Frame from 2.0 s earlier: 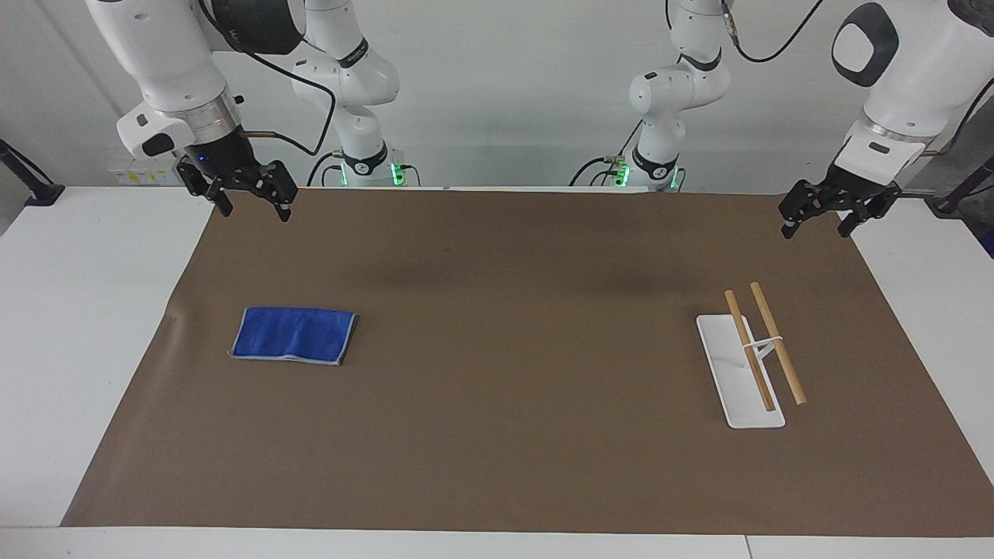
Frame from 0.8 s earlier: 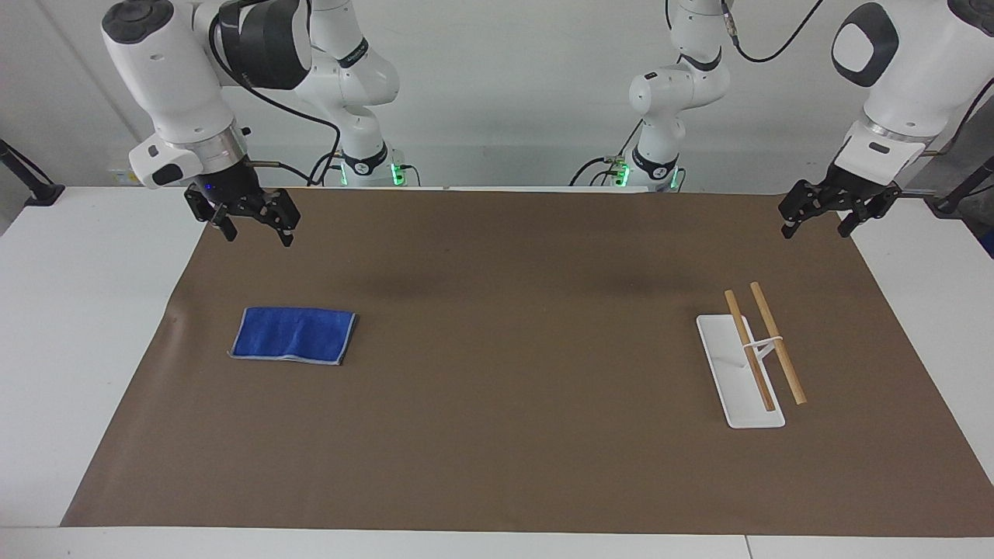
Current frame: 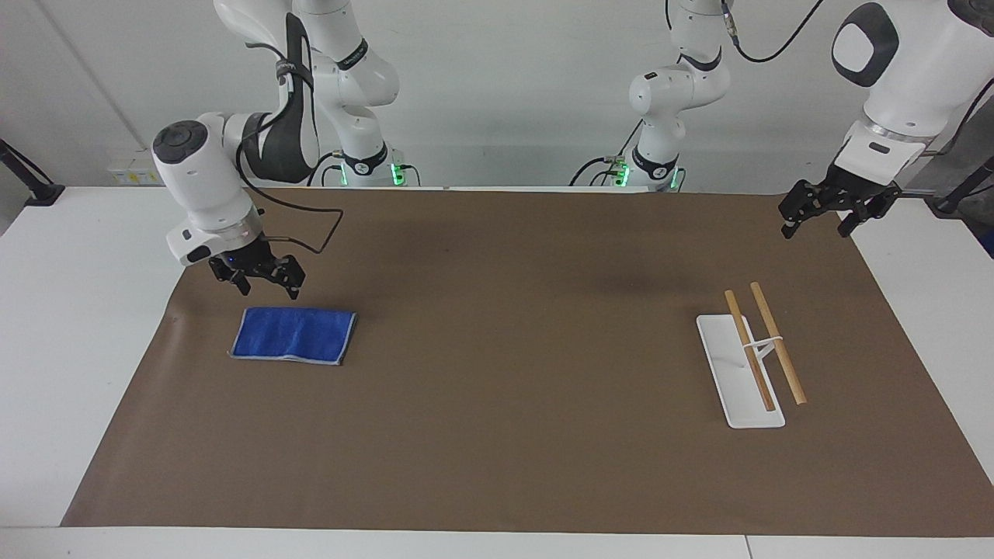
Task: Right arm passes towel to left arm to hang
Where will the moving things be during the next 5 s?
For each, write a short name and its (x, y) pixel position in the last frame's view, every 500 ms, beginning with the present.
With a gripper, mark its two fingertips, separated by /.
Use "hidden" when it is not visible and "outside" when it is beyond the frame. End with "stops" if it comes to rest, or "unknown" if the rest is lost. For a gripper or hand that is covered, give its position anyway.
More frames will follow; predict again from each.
blue towel: (294, 335) (294, 335) (294, 335) (294, 335) (294, 335) (292, 339) (292, 328) (317, 308) (373, 289) (445, 264) (496, 244)
robot's right gripper: (249, 291)/(294, 295) (259, 321)/(301, 325) (264, 329)/(306, 333) (270, 331)/(311, 335) (271, 336)/(310, 339) (284, 339)/(296, 340) (283, 323)/(286, 323) (300, 295)/(302, 295) (356, 283)/(358, 282) (430, 255)/(432, 255) (479, 235)/(481, 234)

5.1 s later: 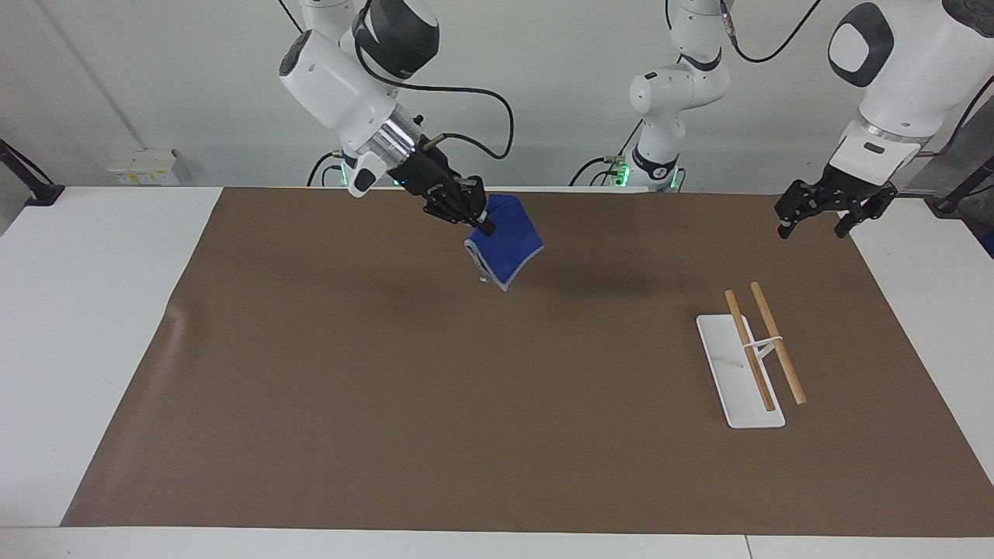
blue towel: (505, 241) (534, 231) (539, 228) (539, 228) (537, 228) (537, 228) (537, 228) (535, 228) (534, 228) (550, 235) (595, 258)
robot's left gripper: (785, 235)/(838, 233) (770, 240)/(809, 237) (729, 255)/(751, 249) (638, 250)/(651, 241) (589, 247)/(600, 236) (569, 243)/(576, 228) (570, 244)/(570, 226) (563, 243)/(562, 228) (559, 244)/(559, 239) (558, 242)/(558, 241) (591, 256)/(591, 256)
robot's right gripper: (490, 232)/(492, 231) (519, 221)/(520, 221) (523, 219)/(525, 219) (524, 219)/(525, 218) (523, 219)/(525, 218) (523, 219)/(524, 218) (522, 219)/(524, 218) (522, 219)/(524, 218) (522, 219)/(524, 218) (521, 219)/(525, 218) (446, 219)/(479, 214)

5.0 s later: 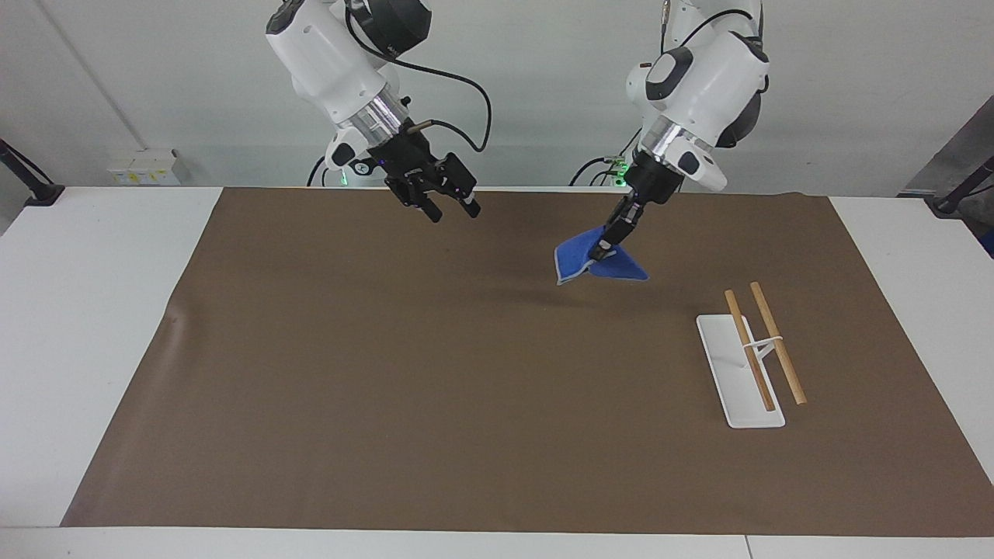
blue towel: (598, 259) (678, 286) (735, 302) (745, 318) (731, 332) (731, 343) (757, 351) (789, 343) (771, 344) (763, 352) (761, 353)
robot's left gripper: (597, 258)/(597, 258) (711, 290)/(710, 289) (773, 298)/(772, 297) (787, 326)/(786, 326) (770, 336)/(769, 335) (753, 341)/(752, 341) (807, 348)/(806, 348) (864, 338)/(863, 337) (829, 334)/(828, 334) (808, 336)/(807, 335) (804, 336)/(803, 335)
robot's right gripper: (439, 219)/(474, 214) (348, 211)/(393, 214) (308, 214)/(359, 217) (290, 217)/(343, 222) (281, 222)/(337, 226) (277, 221)/(333, 226) (273, 217)/(328, 221) (269, 209)/(324, 214) (262, 210)/(317, 216) (239, 209)/(294, 214) (238, 209)/(294, 213)

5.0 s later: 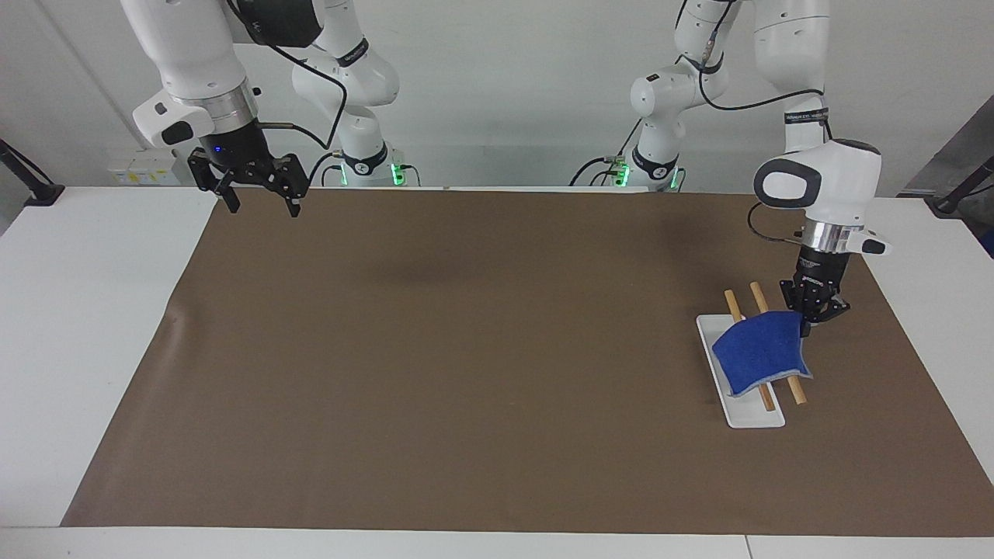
robot's left gripper: (804, 336)/(803, 335) (820, 341)/(792, 326) (837, 338)/(803, 319) (836, 336)/(808, 314) (845, 329)/(828, 303) (851, 310)/(851, 281) (813, 288)/(834, 264) (781, 269)/(818, 250) (785, 265)/(828, 250) (785, 259)/(835, 248) (782, 262)/(837, 254)

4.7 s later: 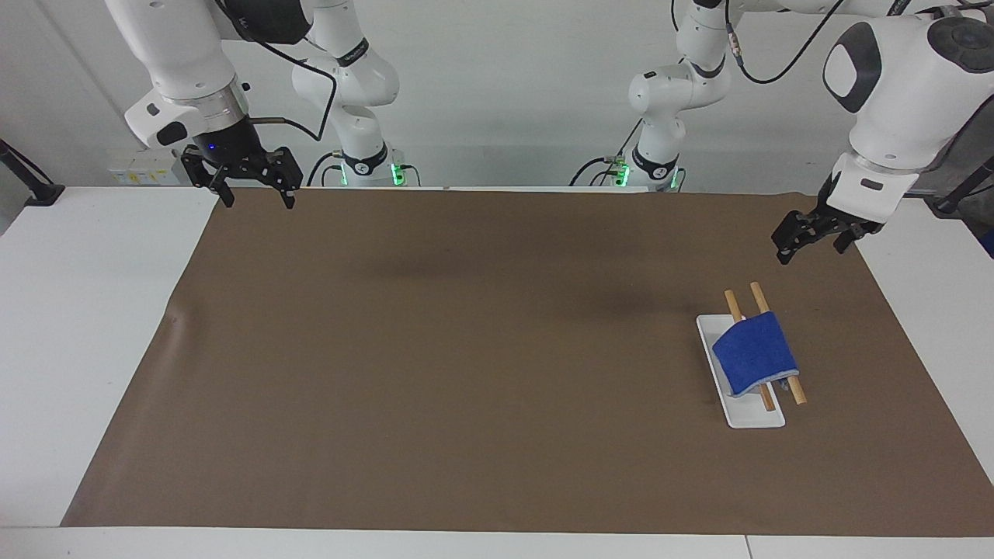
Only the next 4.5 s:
robot's left gripper: (785, 259)/(838, 249) (781, 263)/(836, 256) (783, 261)/(838, 253) (786, 260)/(841, 251) (803, 259)/(857, 249) (804, 258)/(858, 248) (798, 258)/(853, 249) (791, 258)/(847, 248) stops

